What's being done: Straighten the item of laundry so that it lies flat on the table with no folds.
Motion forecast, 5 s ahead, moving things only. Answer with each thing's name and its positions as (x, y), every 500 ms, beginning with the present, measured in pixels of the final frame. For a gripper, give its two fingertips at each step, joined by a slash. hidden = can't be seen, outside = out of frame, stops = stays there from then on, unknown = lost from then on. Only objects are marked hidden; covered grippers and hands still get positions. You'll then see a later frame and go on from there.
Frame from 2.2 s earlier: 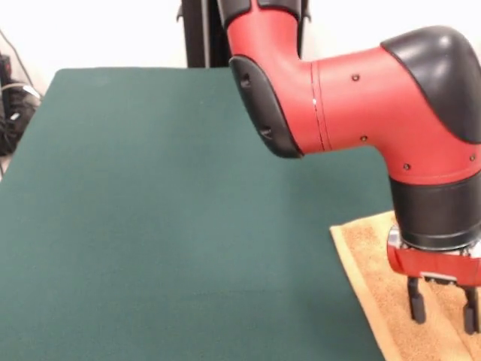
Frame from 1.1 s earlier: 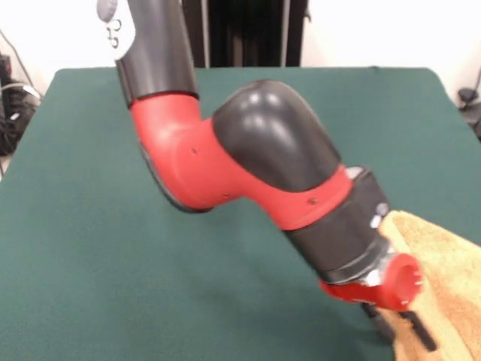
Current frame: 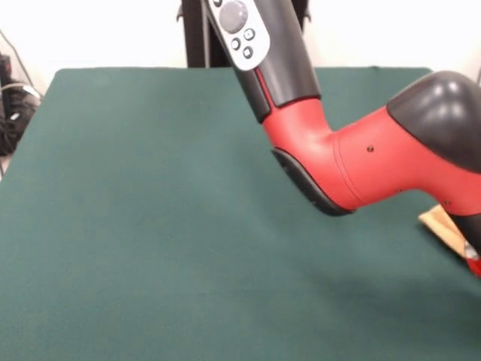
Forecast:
orange towel: (467, 244) (466, 244) (466, 244) (466, 244) (462, 264) (437, 279) (400, 281) (369, 279) (355, 277) (331, 268) (305, 261)
red gripper with black fingers: outside outside outside outside (467, 310)/(479, 309) (416, 300)/(432, 299) (344, 285)/(362, 285) (295, 274)/(314, 273) (282, 268)/(301, 266) (257, 255)/(275, 253) (229, 248)/(246, 247)

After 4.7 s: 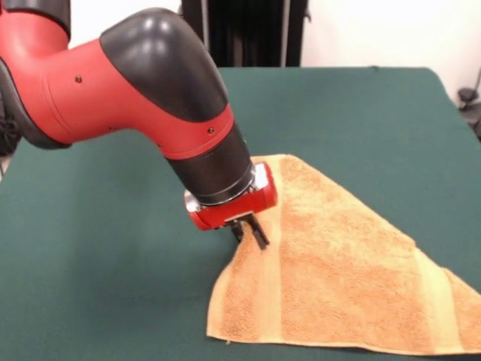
orange towel: (320, 265) (296, 258) (278, 253) (274, 253) (259, 254) (250, 258) (245, 258) (242, 258) stops
red gripper with black fingers: (247, 250)/(264, 247) (217, 248)/(234, 246) (201, 247)/(218, 245) (197, 249)/(214, 246) (179, 260)/(197, 255) (168, 269)/(186, 262) (164, 271)/(182, 264) (160, 274)/(180, 264) (155, 277)/(185, 259) (152, 280)/(193, 253) (145, 285)/(183, 254)

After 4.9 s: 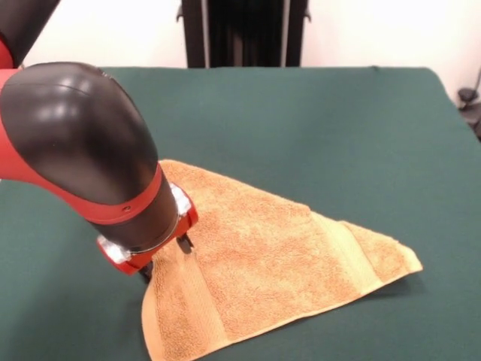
orange towel: (241, 258) (239, 258) (238, 258) (238, 258) (238, 258) (238, 258) (238, 258) (237, 257) (235, 255) stops
red gripper with black fingers: (148, 282)/(188, 252) (134, 298)/(165, 263) (126, 281)/(150, 242) (175, 209)/(198, 171) (238, 189)/(272, 153) (263, 265)/(302, 235) (279, 333)/(320, 308) (274, 321)/(314, 296) (265, 314)/(303, 290) (261, 314)/(299, 291) (257, 314)/(296, 291)

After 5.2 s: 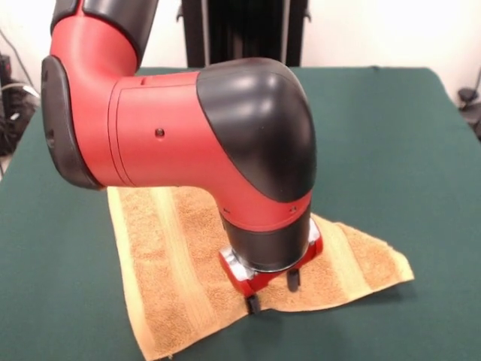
orange towel: (230, 252) (214, 241) (191, 220) (189, 208) (189, 207) (190, 204) (189, 208) stops
red gripper with black fingers: (254, 313)/(293, 290) (227, 302)/(265, 280) (196, 271)/(234, 250) (195, 255)/(232, 237) (196, 252)/(233, 235) (196, 242)/(233, 224) (201, 228)/(238, 210) (202, 225)/(239, 207) (200, 224)/(238, 206) (203, 232)/(241, 213) (221, 258)/(258, 239)

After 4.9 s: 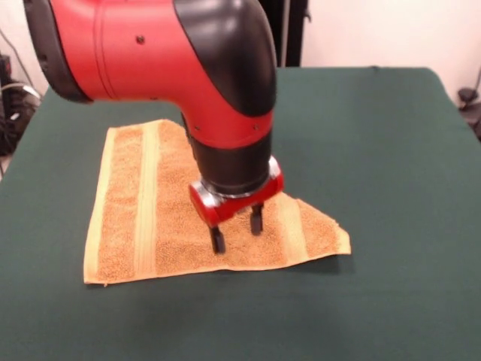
orange towel: (189, 208) (190, 214) (188, 222) (186, 263) (181, 280) stops
red gripper with black fingers: (219, 253)/(256, 234) (227, 279)/(265, 260) (222, 290)/(262, 272) (200, 344)/(246, 326) (187, 359)/(237, 353) (180, 359)/(233, 359) (181, 359)/(233, 358) (190, 332)/(241, 318) (187, 250)/(240, 229) (175, 203)/(227, 183) (173, 202)/(220, 184)

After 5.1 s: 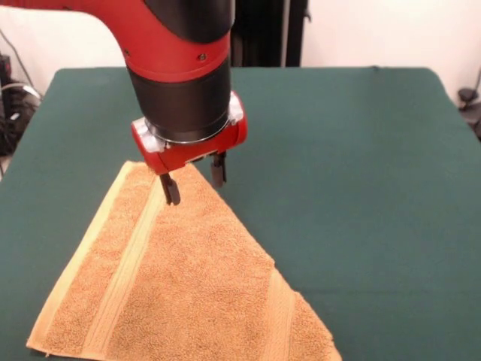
red gripper with black fingers: (174, 204)/(219, 186) (170, 210)/(212, 193) (197, 203)/(237, 186) (238, 204)/(276, 185) (260, 213)/(296, 194) (247, 215)/(284, 196) (221, 222)/(260, 204) (205, 238)/(246, 220) (207, 254)/(247, 237) (232, 256)/(272, 239) (249, 257)/(288, 240)

